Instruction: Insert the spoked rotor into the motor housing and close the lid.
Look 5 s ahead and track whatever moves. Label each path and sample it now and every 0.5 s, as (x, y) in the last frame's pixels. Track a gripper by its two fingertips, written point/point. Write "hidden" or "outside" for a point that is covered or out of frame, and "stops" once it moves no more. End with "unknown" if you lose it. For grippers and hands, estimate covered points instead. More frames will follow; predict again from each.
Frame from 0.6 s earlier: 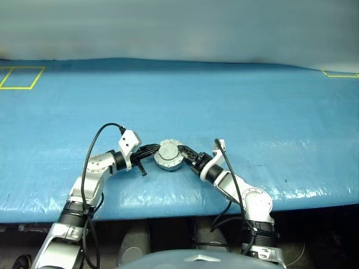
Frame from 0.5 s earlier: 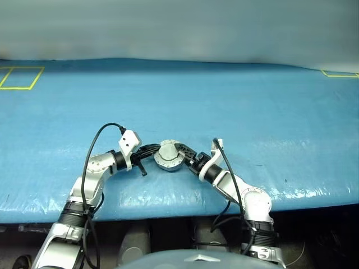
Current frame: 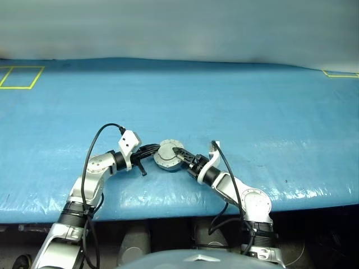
round silver motor housing: (169, 155) (169, 155) (169, 155) (170, 153) (171, 140) (172, 128) (170, 124) (165, 131) (159, 132) (140, 128) (122, 123)
left gripper: (160, 145)/(160, 147) (160, 145)/(160, 147) (160, 145)/(160, 147) (161, 140)/(161, 143) (164, 132)/(163, 140) (166, 125)/(165, 137) (169, 119)/(168, 132) (172, 118)/(170, 130) (165, 120)/(164, 132) (143, 117)/(144, 127) (120, 111)/(122, 122)
right gripper: (172, 148)/(176, 156) (175, 147)/(177, 156) (177, 146)/(179, 155) (179, 143)/(181, 153) (182, 131)/(183, 142) (184, 119)/(185, 131) (182, 115)/(183, 127) (176, 120)/(178, 133) (179, 119)/(180, 130) (184, 117)/(185, 125) (184, 120)/(185, 129)

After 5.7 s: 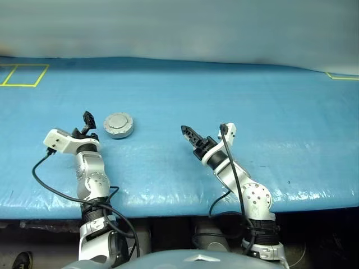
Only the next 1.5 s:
left gripper: (86, 111)/(94, 132) (133, 126)/(145, 147) (163, 137)/(175, 158) (163, 139)/(176, 160)
right gripper: (181, 126)/(184, 134) (200, 130)/(190, 142) (210, 137)/(194, 151) (208, 142)/(192, 156)

